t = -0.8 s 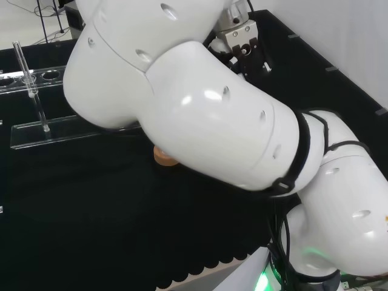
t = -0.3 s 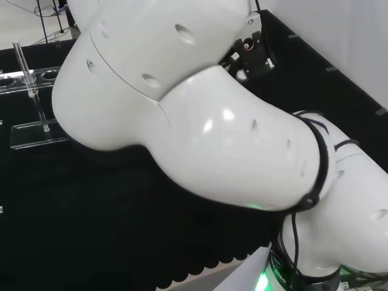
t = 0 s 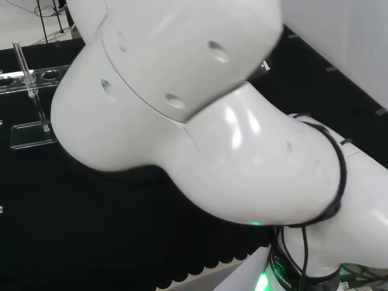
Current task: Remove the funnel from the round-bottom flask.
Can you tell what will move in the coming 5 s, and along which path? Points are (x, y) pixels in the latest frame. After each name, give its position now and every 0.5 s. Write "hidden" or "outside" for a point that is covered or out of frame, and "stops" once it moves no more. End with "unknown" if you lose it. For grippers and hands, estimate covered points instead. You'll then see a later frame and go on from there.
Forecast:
robot's hand: (196, 61) (178, 79) (168, 90) (162, 95) (158, 103) (158, 109) (159, 110) (162, 111) (161, 113) (167, 117) (168, 106)

